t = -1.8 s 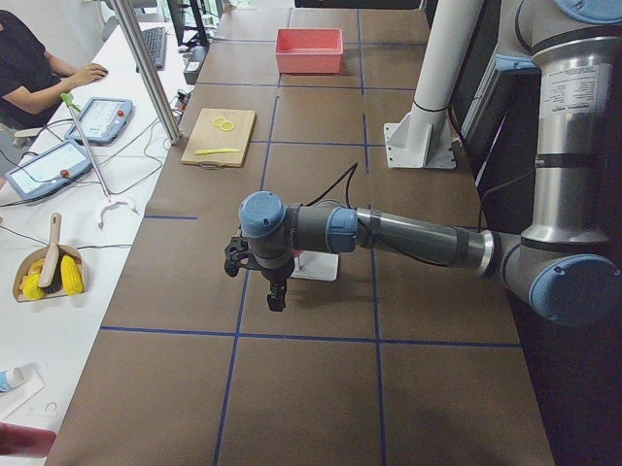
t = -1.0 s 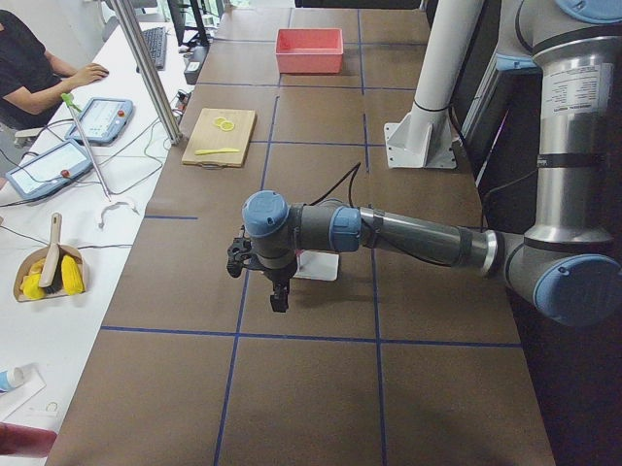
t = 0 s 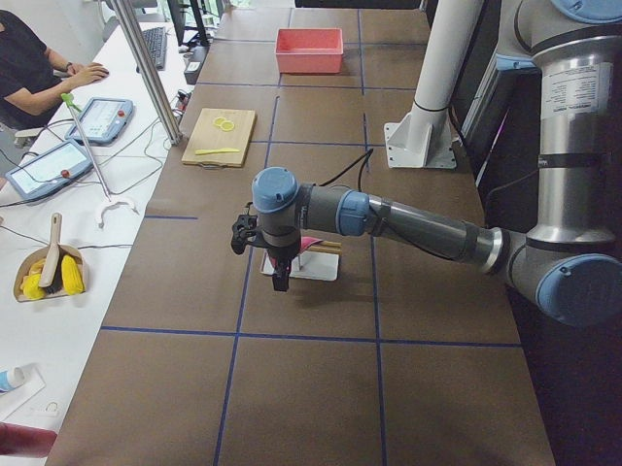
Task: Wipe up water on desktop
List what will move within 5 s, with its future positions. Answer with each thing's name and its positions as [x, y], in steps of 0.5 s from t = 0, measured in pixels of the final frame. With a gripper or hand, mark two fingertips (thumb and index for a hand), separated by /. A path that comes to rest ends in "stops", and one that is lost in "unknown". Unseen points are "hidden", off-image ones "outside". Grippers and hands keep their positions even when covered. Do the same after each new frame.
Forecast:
human hand on the right: [86, 70]/[95, 66] [106, 60]/[116, 56] [126, 51]/[137, 47] [147, 41]/[158, 37] stops
robot's left gripper: [285, 288]/[291, 256] [285, 258]/[289, 230] [283, 253]/[285, 228] [282, 251]/[284, 231] [283, 242]/[284, 238] [282, 234]/[282, 234] [276, 246]/[277, 236] [276, 253]/[279, 231] [277, 252]/[279, 234] [278, 247]/[279, 242] [278, 239]/[278, 238]

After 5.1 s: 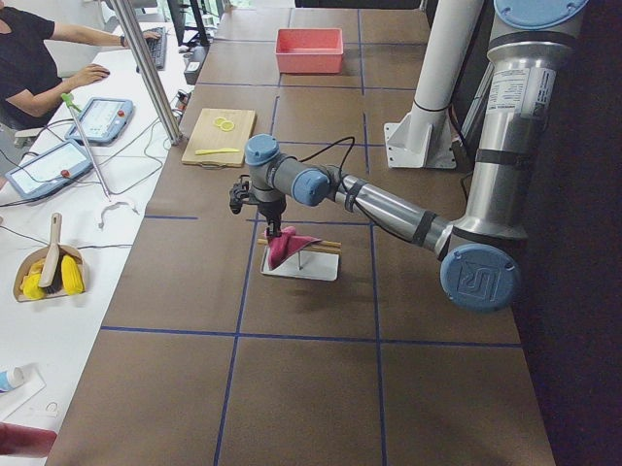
pink and grey cloth: [288, 246] [280, 207] [286, 169] [292, 131] [298, 103] [301, 99] [305, 98] [310, 100] [313, 101] stops
human hand on the left: [99, 67]/[110, 71] [99, 67]/[110, 71] [99, 67]/[110, 71] [99, 67]/[110, 71] [99, 67]/[110, 71] [99, 67]/[109, 71] [96, 66]/[105, 70] [92, 65]/[100, 67] [87, 67]/[94, 68] [80, 74]/[87, 75] [73, 82]/[80, 82]
robot's left gripper: [278, 236]/[278, 235] [274, 189]/[273, 188] [288, 133]/[287, 132] [296, 105]/[295, 104] [291, 88]/[290, 88] [295, 84]/[294, 84] [301, 82]/[301, 82] [304, 84]/[304, 83] [310, 87]/[310, 87] stops
robot's right gripper: [323, 4]/outside [320, 5]/outside [316, 20]/[312, 16] [311, 37]/[305, 34] [319, 64]/[310, 60] [327, 90]/[316, 84] [324, 96]/[313, 87] [323, 97]/[312, 86] [322, 97]/[312, 86] [324, 98]/[314, 88] [323, 99]/[317, 94]

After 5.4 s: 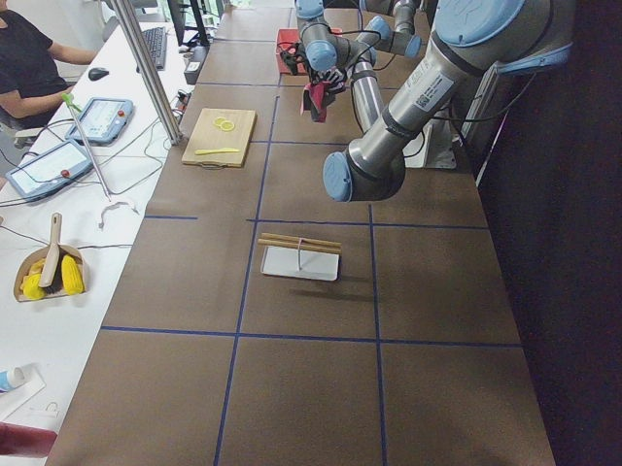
human hand on the left: [68, 87]/[75, 86] [68, 88]/[75, 87] [68, 88]/[75, 86] [67, 87]/[75, 84] [69, 83]/[77, 81] [71, 78]/[79, 77] [74, 73]/[82, 73] stops
human hand on the right: [96, 57]/[103, 53] [94, 60]/[100, 56] [90, 63]/[96, 59] [85, 66]/[92, 63] [83, 67]/[90, 64] stops
robot's left gripper: [314, 86]/[313, 85] [317, 90]/[308, 77] [307, 100]/[295, 82] [295, 126]/[284, 105] [286, 143]/[276, 122] [285, 151]/[276, 130] [280, 170]/[274, 147] [278, 180]/[273, 156] [279, 192]/[275, 169] [275, 217]/[275, 192] [270, 238]/[275, 212]
robot's right gripper: [321, 98]/[320, 98] [320, 97]/[320, 97] [316, 95]/[316, 95] [314, 80]/[313, 79] [328, 79]/[328, 78] [335, 98]/[335, 97] [332, 126]/[332, 126] [325, 114]/[325, 114] [328, 97]/[328, 96] [336, 116]/[336, 116] [335, 127]/[335, 126]

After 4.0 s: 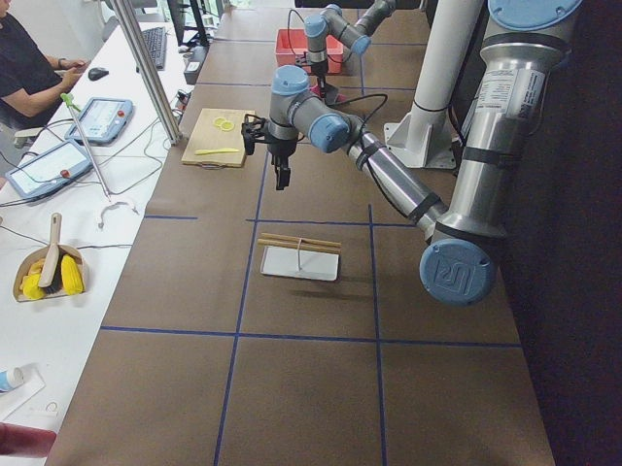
pink and grey cloth: [326, 95] [325, 97] [324, 100] [324, 102] [326, 113] [329, 126] [328, 122] [324, 99] [319, 67] [316, 47] [314, 28]
human hand on the left: [75, 69]/[84, 70] [75, 70]/[84, 70] [75, 71]/[84, 71] [75, 72]/[84, 71] [58, 58]/[61, 58] [38, 43]/[36, 43] [24, 29]/[23, 25] [16, 22]/[18, 16] stops
robot's left gripper: [280, 190]/[275, 167] [275, 215]/[275, 191] [271, 235]/[275, 210] [270, 250]/[277, 223] [271, 252]/[278, 225] [272, 254]/[279, 227] [273, 255]/[279, 228] stops
robot's right gripper: [327, 97]/[327, 96] [336, 114]/[335, 113] [336, 128]/[336, 127] [328, 103]/[328, 102] [328, 98]/[328, 98] [333, 123]/[333, 123] [334, 127]/[334, 127] [330, 101]/[330, 101] [321, 63]/[322, 62] [316, 26]/[316, 26] [317, 19]/[317, 18]

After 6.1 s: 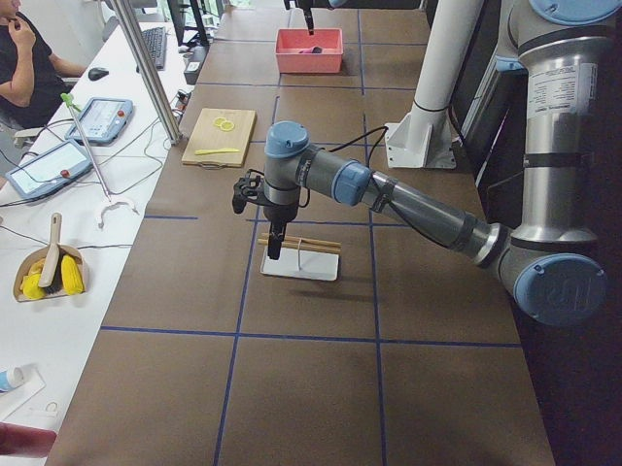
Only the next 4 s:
human hand on the left: [14, 23]/[17, 18] [39, 51]/[45, 51] [51, 61]/[58, 64] [61, 68]/[69, 74] [60, 74]/[67, 80] [50, 78]/[58, 85] [54, 83]/[62, 89] [60, 88]/[68, 93] [63, 91]/[71, 95]
robot's left gripper: [274, 258]/[280, 231] [277, 267]/[284, 238] [289, 293]/[296, 261] [298, 312]/[303, 278] [300, 314]/[306, 280] [312, 320]/[316, 285] stops
robot's right gripper: [314, 33]/[312, 26] [310, 10]/[308, 1] outside outside stops

